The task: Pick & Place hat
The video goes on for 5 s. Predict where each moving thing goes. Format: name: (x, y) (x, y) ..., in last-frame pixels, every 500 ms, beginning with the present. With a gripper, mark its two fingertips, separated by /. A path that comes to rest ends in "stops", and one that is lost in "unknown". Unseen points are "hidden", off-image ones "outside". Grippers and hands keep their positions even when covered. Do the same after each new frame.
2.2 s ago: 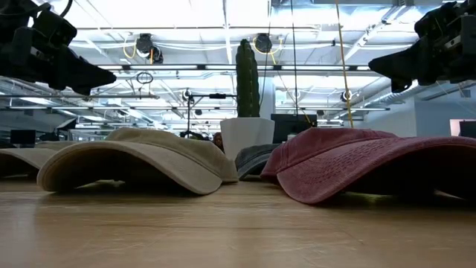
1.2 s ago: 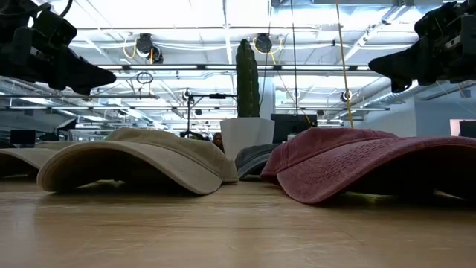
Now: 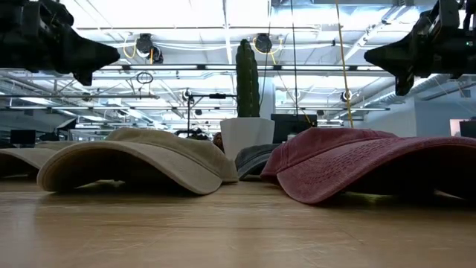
robot's left gripper: (122, 55)/(119, 51) (113, 43)/(109, 37) (120, 37)/(117, 31) (119, 26)/(115, 19) (123, 21)/(119, 15) (150, 19)/(142, 8) (179, 48)/(166, 26) (170, 109)/(159, 96) (162, 124)/(150, 114) (164, 140)/(153, 132) (161, 137)/(155, 134)
robot's right gripper: (367, 67)/(367, 67) (370, 60)/(370, 60) (362, 44)/(362, 45) (356, 53)/(356, 53) (346, 53)/(346, 53) (344, 53)/(344, 54) (344, 50)/(344, 50) (344, 50)/(344, 50) (344, 51)/(344, 51) stops

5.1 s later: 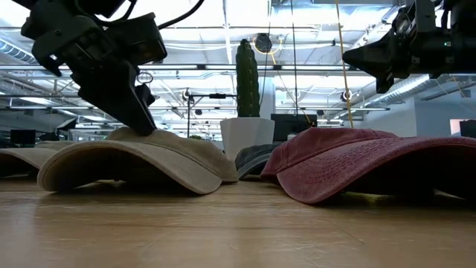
tan baseball cap: (138, 160) (147, 154) (156, 149) (171, 126) (179, 121) (174, 123) (158, 49) (142, 72) (123, 89) (117, 112) (117, 126)
robot's left gripper: (159, 137)/(154, 134) (154, 136)/(151, 135) (172, 115)/(171, 114) (181, 94)/(181, 94) (186, 92)/(186, 91) (182, 93)/(182, 93) (166, 29)/(166, 29) (148, 55)/(148, 55) (130, 74)/(130, 74) (127, 98)/(127, 98) (127, 110)/(126, 110)
robot's right gripper: (343, 55)/(343, 55) (343, 55)/(343, 55) (343, 55)/(343, 55) (343, 56)/(343, 56) (344, 67)/(344, 68) (345, 65)/(345, 66) (346, 46)/(346, 46) (346, 43)/(346, 43) (346, 49)/(346, 49) (345, 52)/(345, 52) (346, 60)/(346, 60)

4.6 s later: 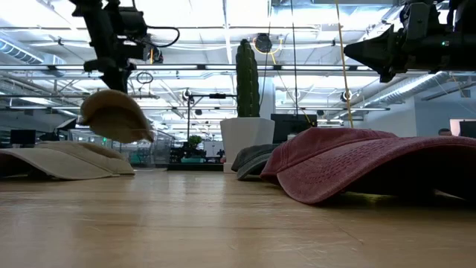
tan baseball cap: (116, 117) (117, 128) (115, 136) (119, 138) (123, 140) (125, 141) (125, 141) (125, 141) (127, 142) (129, 142) (131, 143)
robot's left gripper: (127, 102)/(127, 102) (129, 112)/(128, 112) (133, 120)/(132, 120) (148, 112)/(148, 113) (135, 115)/(135, 117) (137, 100)/(138, 105) (126, 108)/(129, 109) (132, 111)/(130, 108) (123, 135)/(122, 139) (123, 132)/(125, 137) (131, 130)/(135, 136)
robot's right gripper: (345, 52)/(345, 52) (346, 60)/(346, 60) (346, 63)/(346, 63) (346, 63)/(346, 63) (346, 63)/(346, 63) (346, 63)/(346, 63) (345, 59)/(345, 59) stops

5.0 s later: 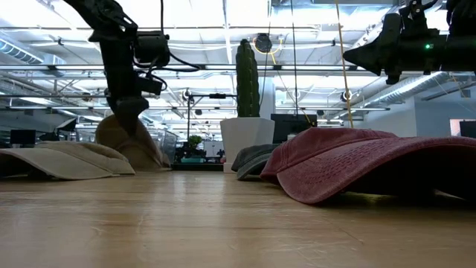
beige baseball cap: (57, 160) (57, 160) (57, 160) (57, 160) (57, 160) (57, 160) (57, 160) (58, 161) (61, 154) (74, 122) (90, 104)
robot's left gripper: (131, 130)/(135, 136) (106, 134)/(106, 138) (94, 116)/(90, 114) (61, 118)/(52, 116) (59, 124)/(51, 125) (57, 135)/(47, 137) (63, 138)/(58, 142) (66, 150)/(60, 154) (58, 151)/(58, 151) (65, 121)/(65, 121) (109, 56)/(109, 56)

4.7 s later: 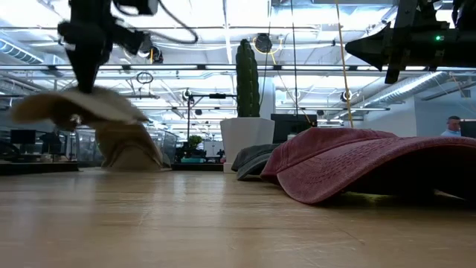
beige baseball cap: (80, 109) (97, 100) (114, 92) (130, 87) (137, 101) (137, 117) (137, 123) stops
robot's left gripper: (82, 93)/(82, 93) (119, 53)/(119, 53) (121, 70)/(121, 70) (133, 76)/(133, 76) (138, 93)/(138, 93) (136, 106)/(135, 106) (135, 102)/(134, 102) (139, 80)/(135, 80) (123, 99)/(109, 107) (124, 102)/(107, 122) (130, 98)/(118, 119)
robot's right gripper: (346, 49)/(347, 49) (346, 49)/(347, 49) (347, 47)/(347, 47) (353, 35)/(353, 35) (355, 29)/(355, 29) (355, 29)/(355, 29) (355, 29)/(355, 29) (356, 28)/(356, 28) (354, 30)/(354, 30) stops

